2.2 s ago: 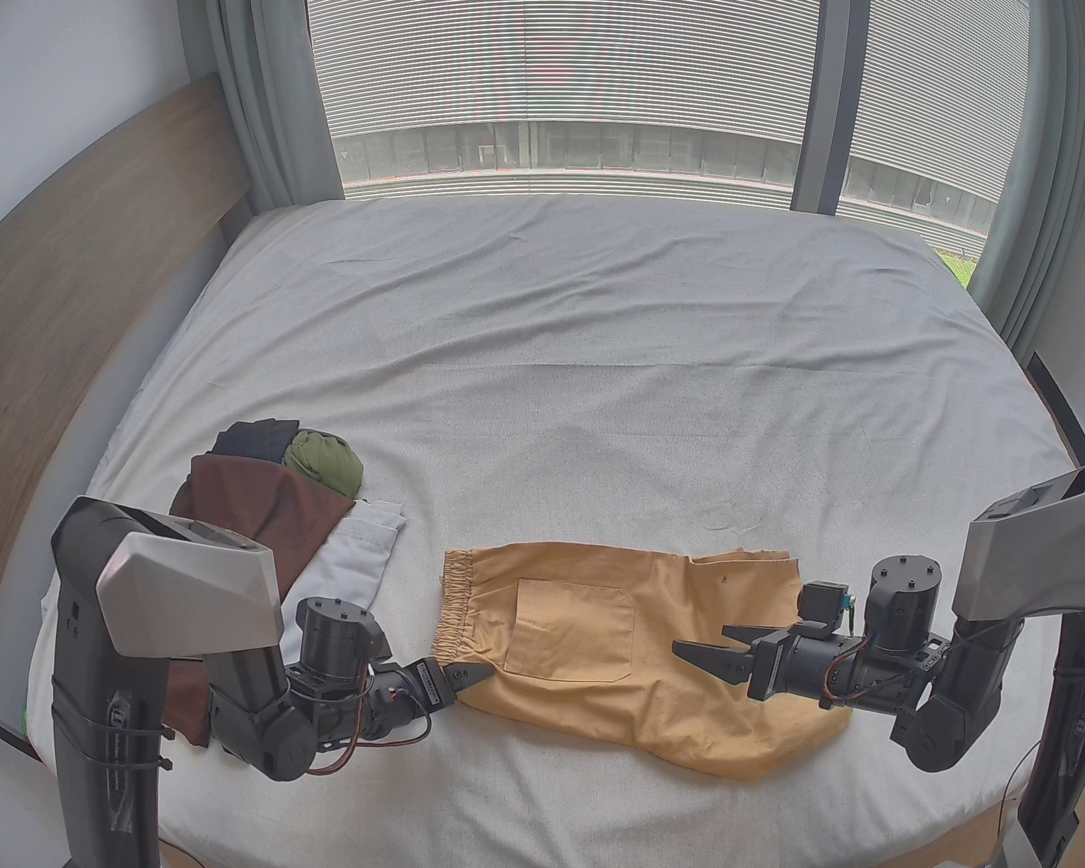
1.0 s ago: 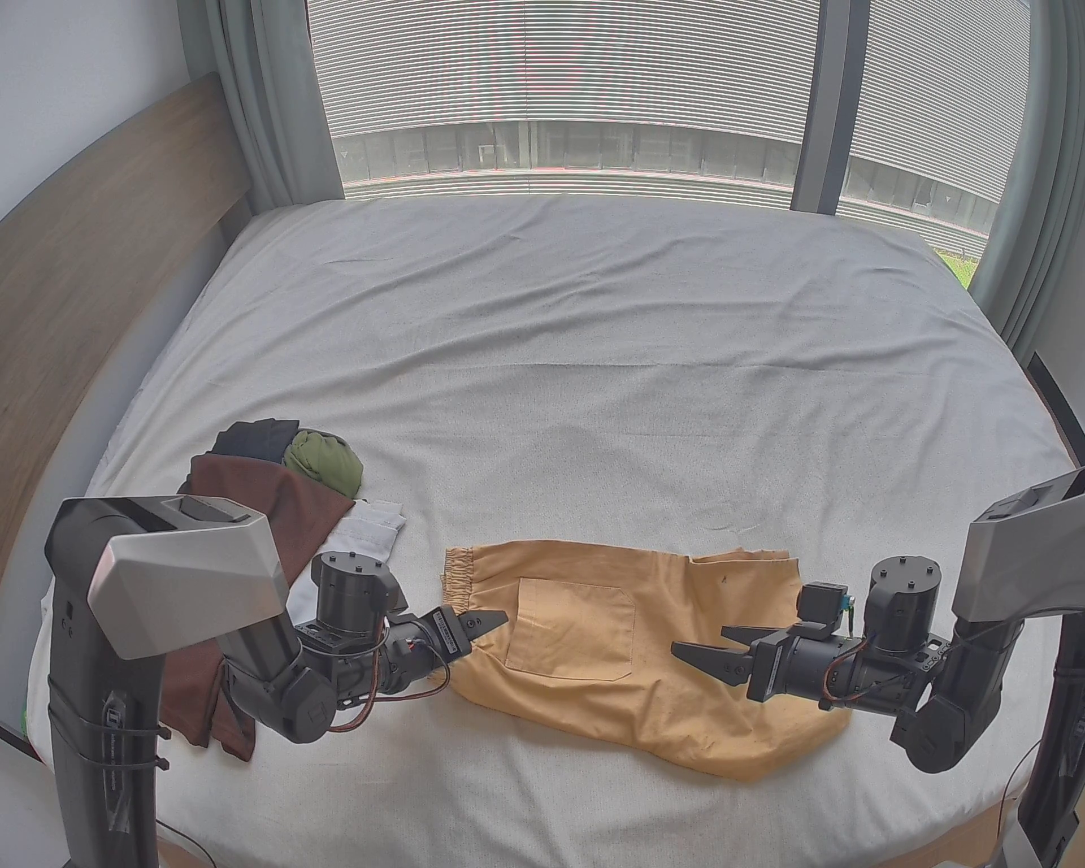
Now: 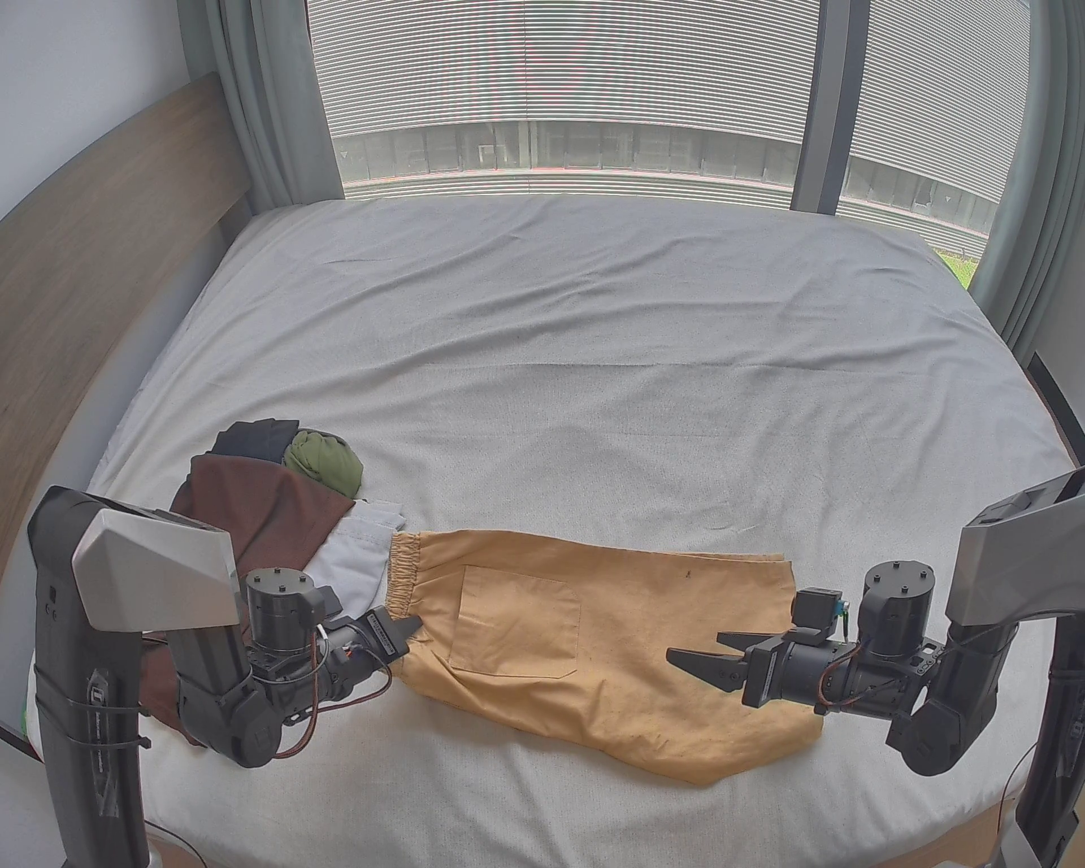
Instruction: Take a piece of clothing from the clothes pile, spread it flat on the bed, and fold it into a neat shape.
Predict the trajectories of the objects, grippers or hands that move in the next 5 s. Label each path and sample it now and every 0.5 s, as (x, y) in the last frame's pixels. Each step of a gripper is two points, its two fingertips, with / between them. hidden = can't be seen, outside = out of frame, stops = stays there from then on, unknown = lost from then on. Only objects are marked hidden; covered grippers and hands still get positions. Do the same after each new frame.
tan shorts: (607, 646) (573, 649) (570, 650) (586, 652) (609, 655) (632, 657) (648, 659) (656, 660) (662, 662) stops
robot's left gripper: (410, 622)/(416, 618) (370, 626)/(375, 622) (366, 622)/(371, 619) (410, 614)/(416, 611) (477, 605)/(484, 603) (534, 601)/(541, 599) (594, 609)/(601, 607) (628, 624)/(635, 622) (654, 632)/(662, 631) (662, 636)/(670, 635) (673, 639)/(681, 637)
robot's right gripper: (671, 649)/(721, 632) (665, 654)/(715, 637) (662, 655)/(712, 638) (663, 653)/(713, 636) (668, 644)/(717, 628) (685, 611)/(733, 599) (709, 554)/(756, 552) (719, 534)/(764, 537) (724, 527)/(769, 531) stops

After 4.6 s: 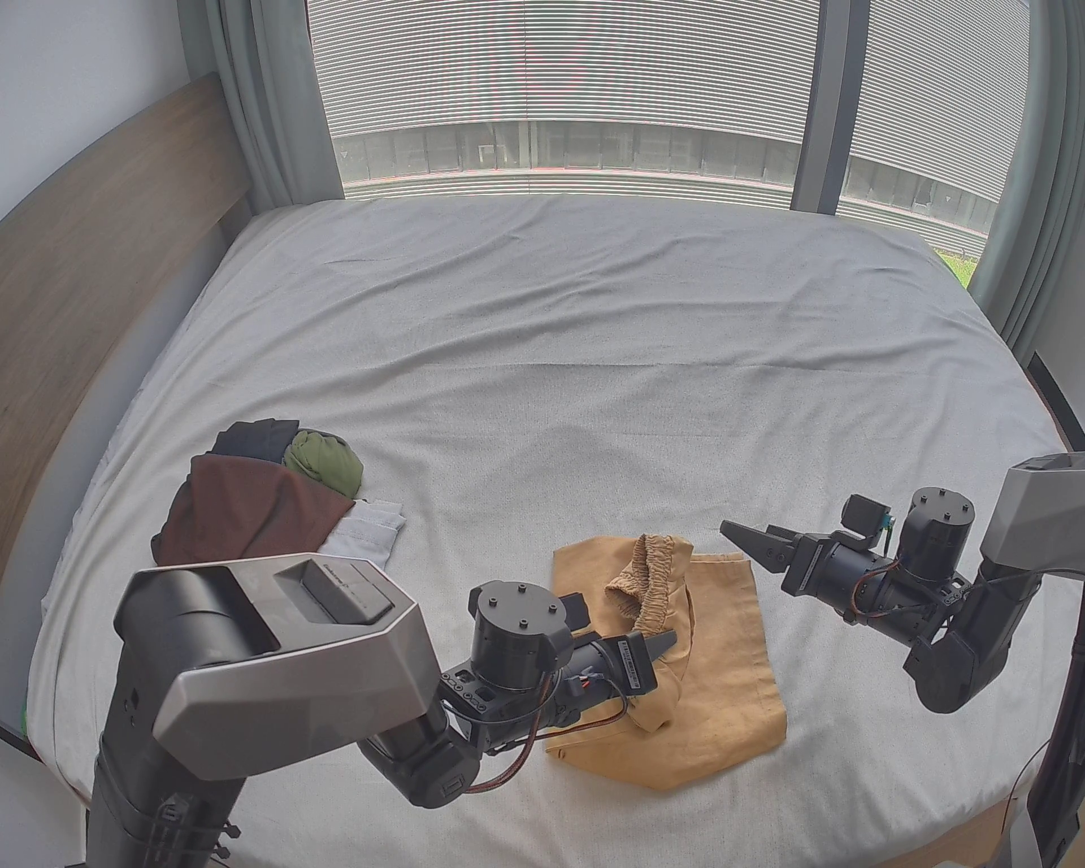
robot's left gripper: (664, 634)/(672, 633) (675, 640)/(683, 639) (654, 644)/(711, 636) (626, 639)/(698, 628) (502, 614)/(568, 596) (354, 597)/(406, 588) (320, 615)/(370, 616) (325, 638)/(376, 640) (328, 646)/(380, 649) stops
robot's right gripper: (726, 522)/(771, 526) (726, 520)/(771, 524) (729, 519)/(774, 523) (727, 526)/(771, 530) (714, 548)/(760, 549) (699, 572)/(748, 571) (721, 604)/(772, 598) (734, 684)/(786, 674) (713, 714)/(763, 712) (696, 713)/(746, 714) (717, 712)/(727, 712)

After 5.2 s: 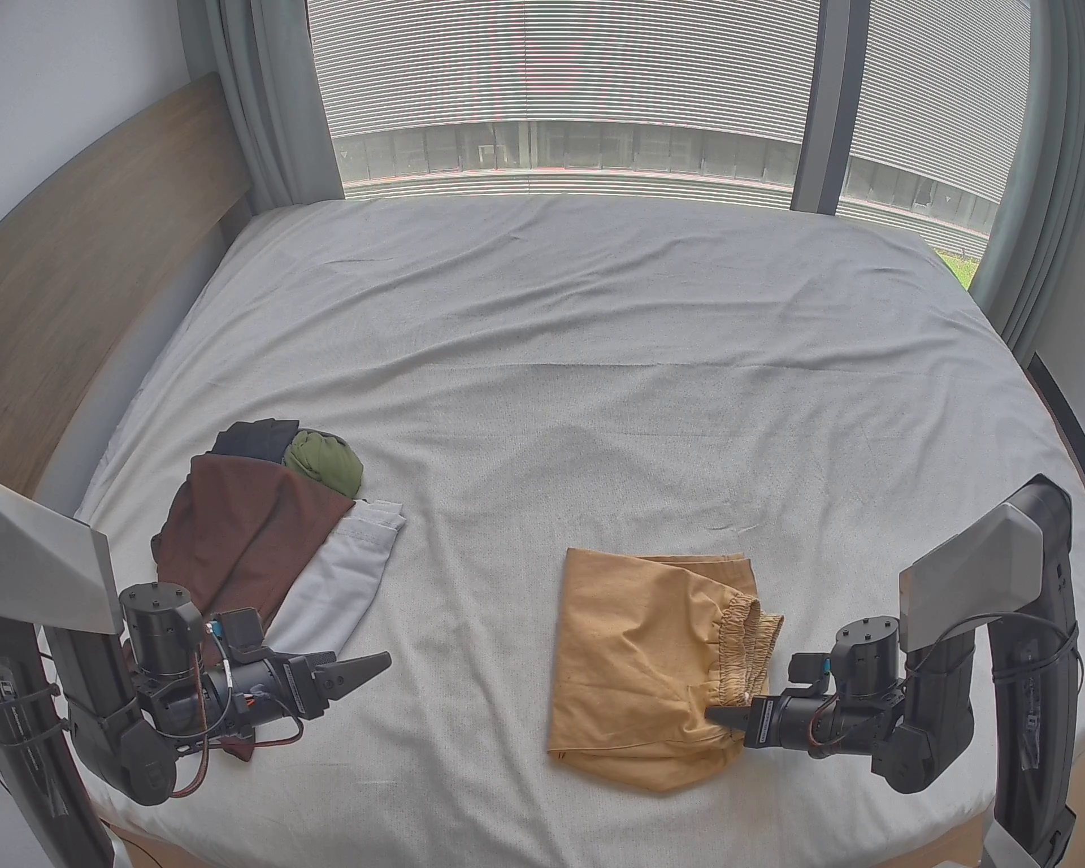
tan shorts: (659, 666) (648, 658) (636, 641) (618, 589) (599, 541) (581, 495) (565, 447) (549, 413) (532, 435) (545, 500) (561, 523)
robot's left gripper: (334, 653)/(386, 658) (335, 654)/(388, 660) (338, 660)/(391, 667) (341, 664)/(393, 672) (345, 671)/(398, 679) (347, 676)/(399, 684) (347, 678)/(400, 686) stops
robot's right gripper: (709, 708)/(721, 708) (684, 671)/(695, 670) (675, 631)/(685, 628) (653, 563)/(662, 562) (630, 495)/(638, 496) (605, 427)/(614, 430) (586, 375)/(595, 380) (571, 361)/(581, 366) (545, 366)/(555, 370) (592, 507)/(601, 508) (619, 545)/(628, 545)

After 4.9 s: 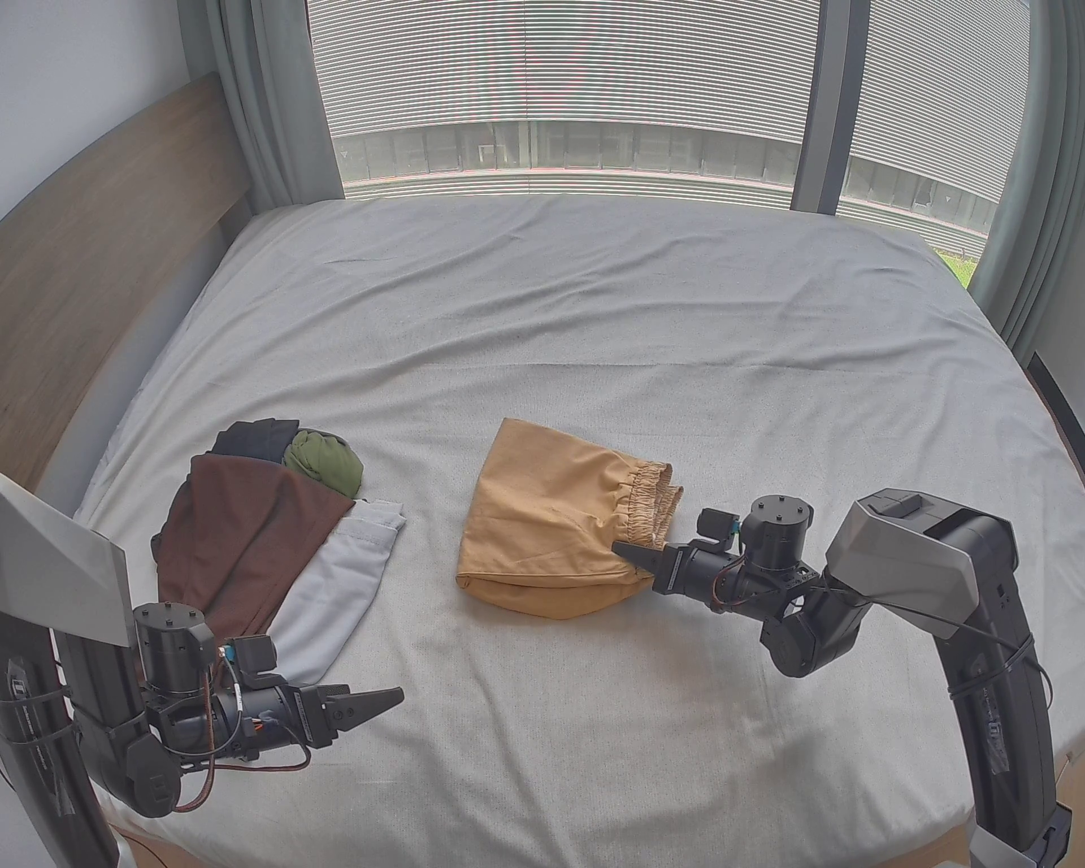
robot's left gripper: (347, 687)/(399, 694) (347, 685)/(398, 692) (346, 682)/(398, 689) (346, 680)/(398, 687) (346, 680)/(397, 687) (329, 626)/(375, 628) (228, 556)/(236, 578) (150, 672)/(127, 744) (94, 750)/(75, 858) (72, 729)/(102, 845) (74, 725)/(140, 785)
robot's right gripper: (618, 542)/(627, 542) (611, 544)/(639, 544) (670, 493)/(709, 498) (610, 499)/(652, 500) (593, 546)/(637, 544) (639, 456)/(684, 457) (864, 441)/(895, 427) (1038, 564)/(1045, 523) (1050, 727)/(1070, 654) (1048, 701)/outside (1046, 701)/outside

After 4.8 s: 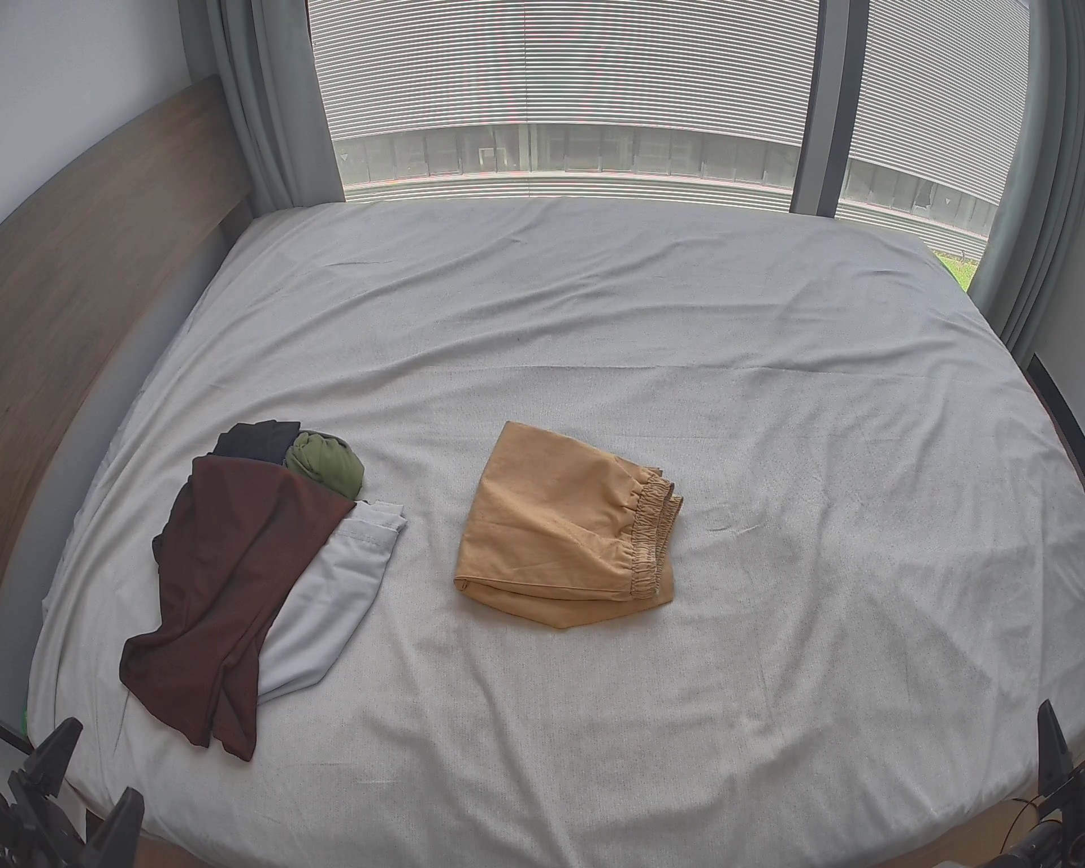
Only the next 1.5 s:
robot's left gripper: (76, 720)/(131, 792) (43, 720)/(115, 761) (47, 725)/(123, 768) (47, 725)/(122, 768)

